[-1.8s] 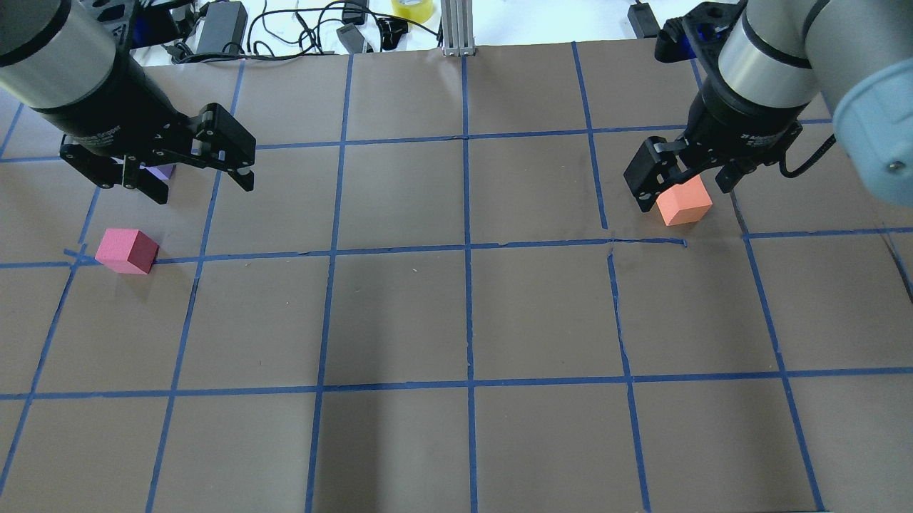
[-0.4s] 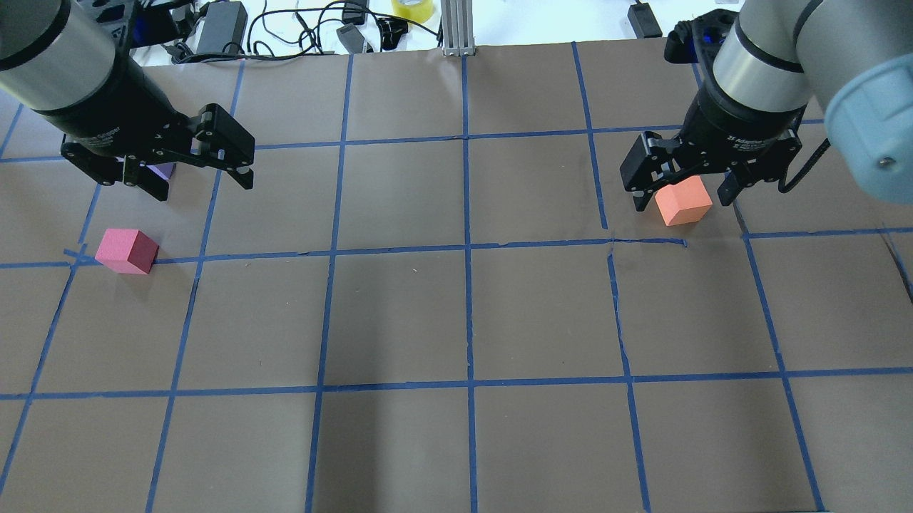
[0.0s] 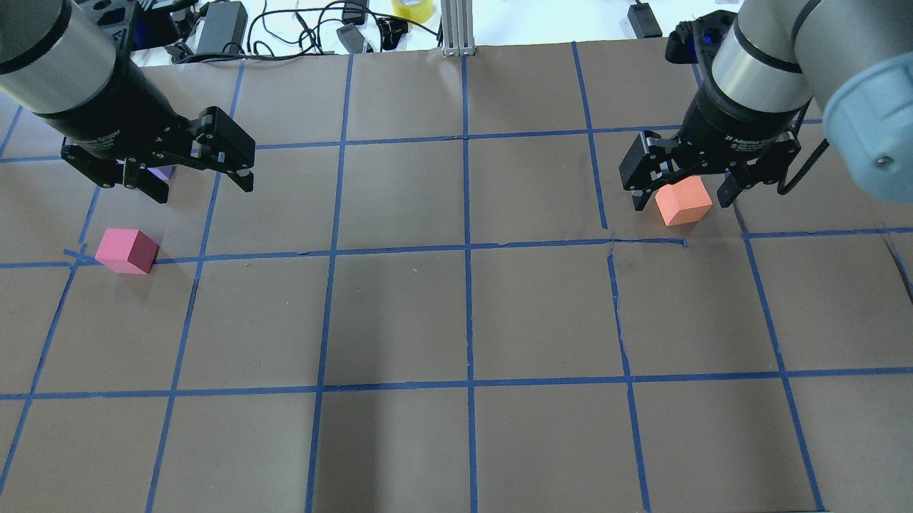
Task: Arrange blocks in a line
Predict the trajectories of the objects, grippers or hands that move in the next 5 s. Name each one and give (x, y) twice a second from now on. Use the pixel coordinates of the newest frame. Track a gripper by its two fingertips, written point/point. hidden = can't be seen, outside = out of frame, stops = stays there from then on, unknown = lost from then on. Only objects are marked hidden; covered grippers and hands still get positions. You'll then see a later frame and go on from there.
orange block: (683, 201) (683, 201) (683, 201) (683, 201) (683, 201) (683, 201) (683, 201) (683, 201) (685, 200) (682, 198) (644, 178)
robot's left gripper: (171, 196)/(249, 185) (175, 206)/(251, 195) (181, 213)/(257, 202) (189, 216)/(264, 205) (197, 217)/(270, 207) (199, 233)/(271, 222) (201, 236)/(273, 226) (207, 247)/(278, 237) (210, 254)/(280, 243) stops
robot's right gripper: (640, 203)/(718, 201) (639, 201)/(716, 198) (637, 192)/(711, 188) (646, 171)/(714, 164) (656, 157)/(714, 143) (655, 159)/(706, 144) (660, 174)/(709, 162) (658, 185)/(706, 174) (662, 193)/(708, 183) (670, 193)/(699, 187) (644, 171)/(673, 165)

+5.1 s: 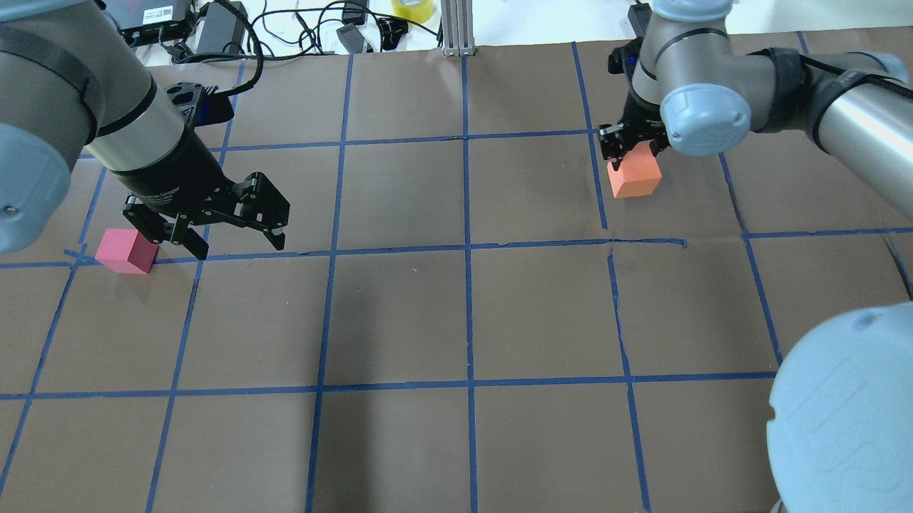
orange block: (633, 172) (546, 167) (468, 175) (436, 190) stops
robot's left gripper: (209, 254)/(279, 244) (206, 243)/(276, 233) (197, 208)/(265, 204) (180, 189)/(250, 193) (173, 172)/(245, 174) (176, 174)/(249, 167) (186, 173)/(257, 164) (194, 166)/(261, 159) (273, 147)/(329, 141) (344, 146)/(394, 145) (386, 164)/(432, 163)
robot's right gripper: (618, 165)/(647, 160) (521, 157)/(551, 156) (451, 166)/(479, 167) (426, 180)/(453, 182) (415, 179)/(459, 183) (423, 153)/(475, 157) (489, 110)/(550, 109) (577, 133)/(646, 128) (610, 134)/(682, 130) (621, 168)/(696, 163) (625, 189)/(701, 182)

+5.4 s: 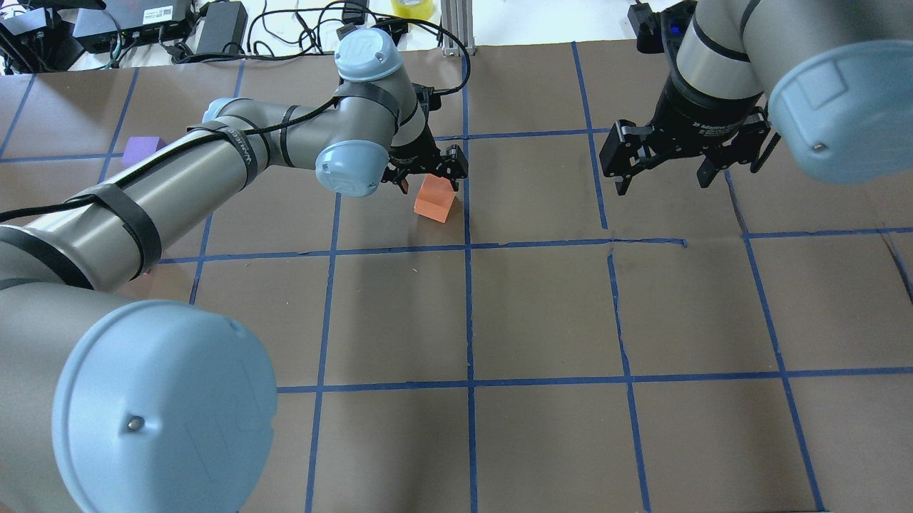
orange block: (435, 198) (433, 198) (429, 198) (418, 196) (364, 172) (264, 159) (184, 165) (140, 172) (121, 190) (128, 203) (133, 207)
robot's left gripper: (406, 188)/(453, 186) (413, 198)/(460, 195) (405, 188)/(450, 187) (408, 193)/(433, 192) (356, 164)/(382, 161) (243, 147)/(269, 140) (171, 157)/(197, 152) (129, 166)/(156, 161) (109, 184)/(135, 179) (120, 198)/(145, 193) (126, 203)/(151, 197)

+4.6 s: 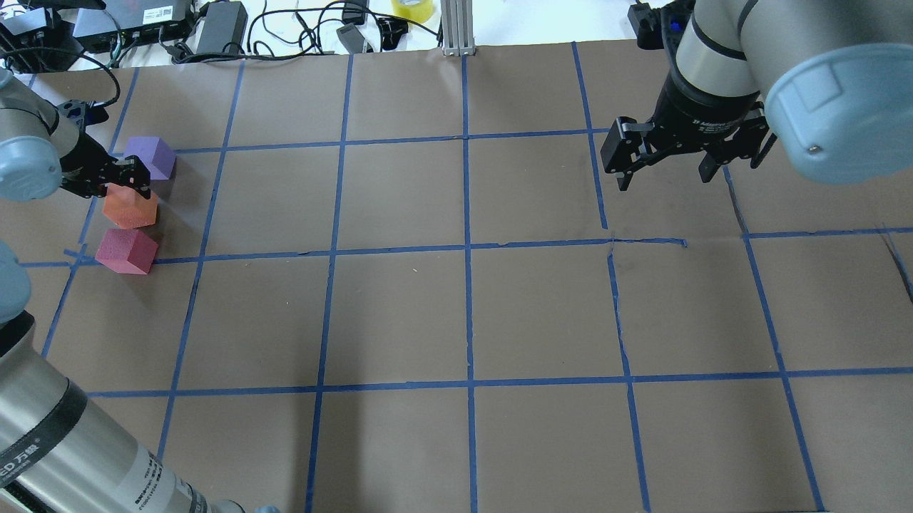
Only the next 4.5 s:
robot's left gripper: (121, 200)/(146, 194) (127, 204)/(152, 198) (130, 205)/(154, 200) (124, 200)/(169, 191) (108, 186)/(158, 178) (105, 178)/(162, 169) (181, 175)/(247, 165) (208, 180)/(280, 169) (205, 166)/(278, 160) (203, 166)/(277, 162)

